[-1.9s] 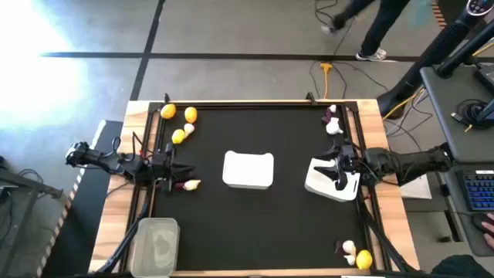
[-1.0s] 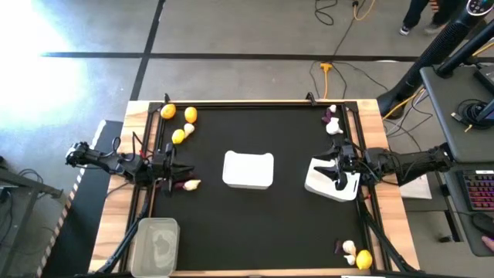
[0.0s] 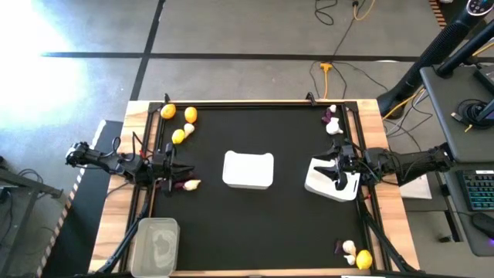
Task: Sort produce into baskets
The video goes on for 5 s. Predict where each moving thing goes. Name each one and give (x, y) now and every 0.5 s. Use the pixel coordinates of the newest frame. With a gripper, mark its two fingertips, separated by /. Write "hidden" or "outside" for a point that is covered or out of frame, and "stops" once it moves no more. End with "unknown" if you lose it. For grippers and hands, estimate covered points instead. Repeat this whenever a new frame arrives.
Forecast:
left gripper: (194, 168)/(193, 178) (194, 168)/(193, 178) (194, 168)/(193, 178) (194, 166)/(192, 177) (193, 162)/(192, 175) (195, 158)/(193, 175) (202, 165)/(196, 181) (199, 181)/(187, 194) (198, 184)/(183, 197) (199, 182)/(186, 195) (197, 181)/(188, 192)

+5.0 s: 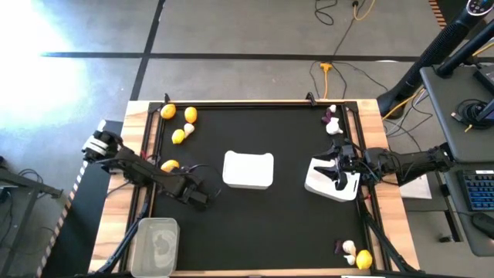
cream garlic bulb: hidden hidden (230, 179) hidden hidden (242, 172) stops
left gripper: (197, 181)/(188, 192) (198, 182)/(191, 191) (228, 175)/(223, 186) (241, 170)/(235, 183) (234, 167)/(227, 182) (203, 167)/(197, 183) (182, 168)/(176, 184) (176, 169)/(170, 185) (174, 170)/(169, 186) (172, 170)/(171, 185) (165, 170)/(177, 183)

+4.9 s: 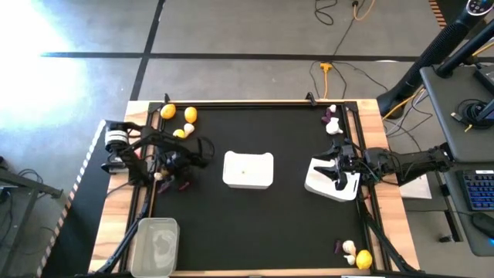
left gripper: (165, 170)/(177, 183) (163, 171)/(177, 184) (162, 172)/(177, 185) (162, 173)/(178, 185) (161, 173)/(175, 185) (159, 171)/(169, 185) (160, 173)/(166, 189) (159, 178)/(160, 195) (159, 176)/(159, 194) (160, 175)/(159, 192) (169, 175)/(168, 193)

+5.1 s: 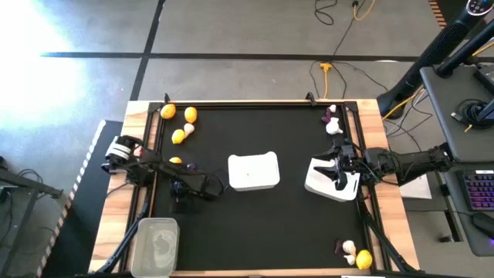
left gripper: (171, 175)/(170, 193) (174, 169)/(172, 188) (169, 165)/(169, 183) (165, 161)/(166, 179) (163, 162)/(165, 179) (161, 165)/(164, 176) (161, 166)/(164, 176) (170, 166)/(171, 176) (193, 165)/(194, 175) (218, 163)/(218, 173) (242, 162)/(242, 172)

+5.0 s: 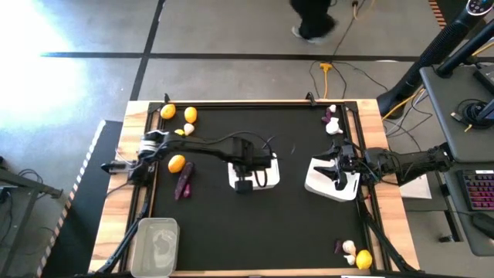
left gripper: (242, 162)/(242, 172) (245, 160)/(244, 175) (236, 151)/(235, 169) (215, 138)/(215, 156) (208, 137)/(210, 155) (201, 134)/(206, 150) (189, 122)/(198, 138) (183, 120)/(194, 134) stops

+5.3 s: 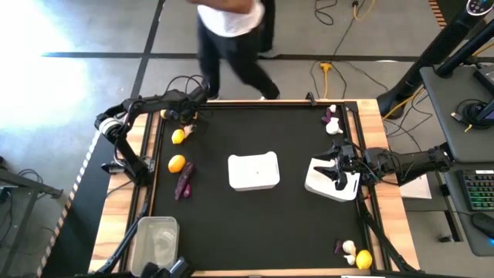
yellow lemon: (178, 137) (178, 137) (178, 137) (177, 137) (169, 143) (183, 142) (178, 140) stops
pinkish garlic bulb: (188, 129) (188, 129) (188, 129) (188, 129) (183, 132) (181, 130) (180, 128) stops
left gripper: (181, 121)/(194, 130) (180, 121)/(194, 129) (180, 121)/(194, 129) (179, 120)/(194, 126) (174, 123)/(191, 128) (173, 120)/(189, 125) (171, 124)/(188, 129) (171, 124)/(188, 129) (172, 123)/(188, 128) (173, 122)/(187, 127) (173, 121)/(184, 126)

